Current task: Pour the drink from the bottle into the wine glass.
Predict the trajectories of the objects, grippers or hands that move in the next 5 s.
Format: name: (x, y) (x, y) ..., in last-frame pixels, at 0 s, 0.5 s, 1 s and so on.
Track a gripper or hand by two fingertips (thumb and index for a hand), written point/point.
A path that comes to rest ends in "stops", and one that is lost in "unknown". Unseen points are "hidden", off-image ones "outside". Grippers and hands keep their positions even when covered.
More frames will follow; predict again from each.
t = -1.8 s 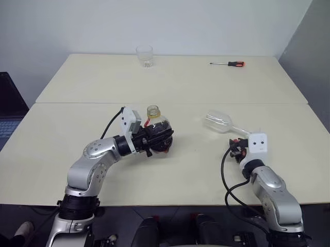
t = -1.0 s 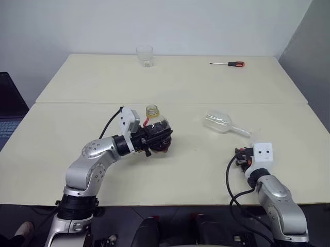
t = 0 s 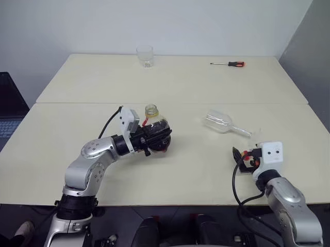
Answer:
plastic bottle of dark drink: (157, 131) (134, 121) (110, 112) (101, 107) (110, 108) (112, 108) stops
left gripper: (163, 122)/(172, 130) (135, 113)/(147, 118) (106, 105)/(121, 108) (96, 100)/(111, 102) (106, 100)/(120, 102) (107, 101)/(121, 103) (104, 99)/(125, 102) (101, 102)/(126, 105) (100, 115)/(123, 115) (116, 126)/(138, 130) (154, 118)/(171, 130)
right gripper: (233, 147)/(259, 145) (204, 135)/(226, 126) (179, 128)/(195, 112) (162, 136)/(176, 117) (157, 132)/(171, 113) (158, 127)/(173, 110) (159, 124)/(175, 108) (160, 125)/(176, 108) (167, 129)/(182, 112) (189, 134)/(205, 117) (207, 132)/(223, 114)

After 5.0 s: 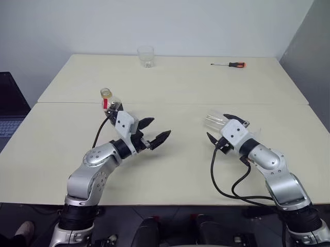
clear wine glass: (229, 126) (229, 126) (229, 126) (229, 126) (229, 125) (228, 125) (227, 125) (225, 123) (209, 113) (191, 106) (175, 101)
left gripper: (154, 118)/(171, 130) (157, 121)/(172, 136) (163, 128)/(177, 144) (166, 132)/(178, 151) (167, 135)/(178, 154) (166, 133)/(178, 152) (165, 132)/(177, 150) (165, 131)/(178, 149) (164, 134)/(177, 152) (160, 136)/(173, 153) (154, 137)/(168, 153)
right gripper: (207, 132)/(223, 114) (225, 134)/(240, 115) (230, 137)/(245, 119) (230, 137)/(244, 119) (231, 137)/(244, 117) (233, 136)/(245, 116) (235, 135)/(246, 114) (237, 130)/(242, 121) (220, 120)/(224, 114) (196, 117)/(201, 113) (175, 115)/(182, 112)

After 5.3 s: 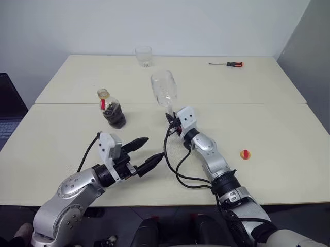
clear wine glass: (168, 99) (168, 100) (168, 107) (169, 109) (170, 111) (170, 112) (171, 113) (172, 113) (173, 114) stops
left gripper: (149, 138)/(165, 153) (146, 136)/(163, 149) (146, 135)/(163, 147) (145, 134)/(163, 147) (146, 133)/(163, 145) (138, 136)/(157, 147) (129, 141)/(149, 150) (120, 147)/(142, 155) (115, 154)/(138, 162) (114, 153)/(138, 161) (114, 147)/(138, 156)
right gripper: (165, 113)/(174, 111) (166, 112)/(174, 111) (166, 118)/(174, 117) (167, 120)/(175, 119) (168, 122)/(176, 121) (169, 123)/(177, 121) (170, 124)/(178, 122) stops
human hand: outside outside (329, 198)/(298, 183) (329, 216)/(310, 206) (329, 216)/(327, 207) outside outside outside outside outside outside

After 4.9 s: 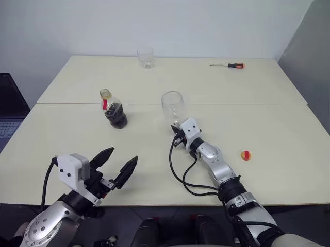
clear wine glass: (174, 114) (181, 115) stops
left gripper: (114, 148)/(138, 156) (114, 146)/(138, 154) (114, 144)/(137, 152) (116, 143)/(138, 151) (115, 139)/(138, 148) (102, 142)/(126, 145) (87, 132)/(113, 133) (89, 125)/(114, 126) (91, 117)/(115, 119) (95, 109)/(118, 112) (103, 103)/(125, 108)
right gripper: (171, 125)/(179, 123) (170, 130)/(186, 121) (168, 132)/(187, 121) (170, 131)/(187, 121) (183, 137)/(198, 125) (191, 141)/(205, 125) (187, 139)/(202, 121) (186, 137)/(202, 119) (185, 136)/(201, 118) stops

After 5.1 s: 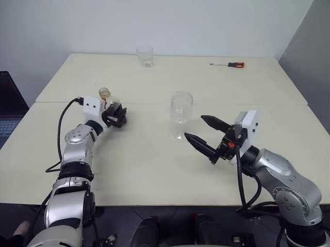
plastic bottle of dark drink: (112, 109) (115, 107) (114, 107) (118, 102) (133, 90) (147, 79) (157, 79) (161, 79) (164, 79) (166, 77) (168, 75)
left gripper: (105, 102)/(126, 108) (111, 100)/(127, 104) (111, 101)/(124, 105) (116, 96)/(129, 101) (133, 85)/(143, 93) (149, 74)/(157, 84) (158, 73)/(164, 85) (162, 73)/(166, 86) (165, 73)/(167, 86) (167, 70)/(166, 84) (170, 68)/(166, 81)
right gripper: (184, 133)/(201, 116) (184, 132)/(200, 116) (183, 132)/(200, 115) (184, 131)/(201, 114) (185, 128)/(202, 111) (185, 125)/(203, 109) (186, 124)/(204, 108) stops

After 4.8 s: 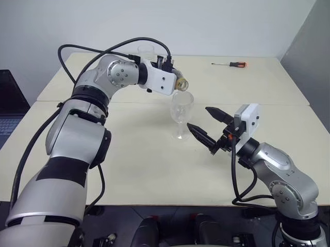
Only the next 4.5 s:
plastic bottle of dark drink: (167, 76) (168, 74) (169, 74) (168, 73) (167, 73) (167, 73) (167, 73) (167, 73) (165, 71) (159, 73)
left gripper: (170, 69)/(166, 82) (171, 68)/(166, 80) (172, 67)/(166, 80) (171, 67)/(165, 79) (170, 66)/(164, 78) (170, 66)/(164, 78) (170, 66)/(164, 78) (170, 66)/(164, 78) (168, 65)/(163, 77) (161, 66)/(160, 80)

